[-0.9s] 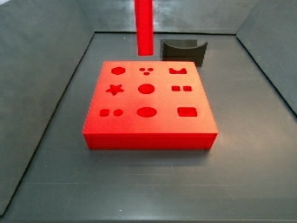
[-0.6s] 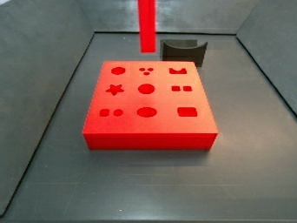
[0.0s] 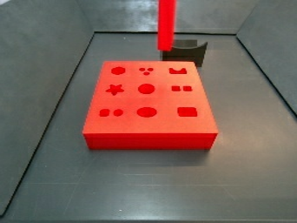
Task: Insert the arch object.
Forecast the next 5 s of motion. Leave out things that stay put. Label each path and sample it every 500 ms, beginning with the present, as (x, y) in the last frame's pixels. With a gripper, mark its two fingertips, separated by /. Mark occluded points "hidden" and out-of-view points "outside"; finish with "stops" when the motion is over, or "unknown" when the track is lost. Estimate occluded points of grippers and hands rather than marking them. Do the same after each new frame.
red arch peg: (166, 17) (178, 19) (182, 19) (178, 18) (186, 21) (192, 24) (196, 28) (194, 30) (191, 33) (186, 37) (183, 40)
gripper: outside outside outside outside outside outside (203, 4)/outside (202, 7)/(198, 1) (196, 11)/(192, 5) (190, 19)/(187, 13) (188, 23)/(186, 16)

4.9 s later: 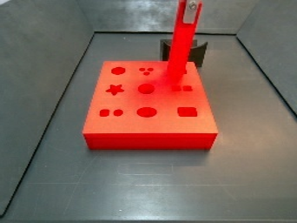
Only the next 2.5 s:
red arch peg: (183, 40) (183, 40) (185, 41) (184, 45) (183, 50) (181, 61)
gripper: (188, 23)/(186, 16) (187, 23)/(187, 16) (189, 24)/(188, 17) (190, 28)/(187, 21) (187, 38)/(185, 30) (185, 49)/(184, 41)

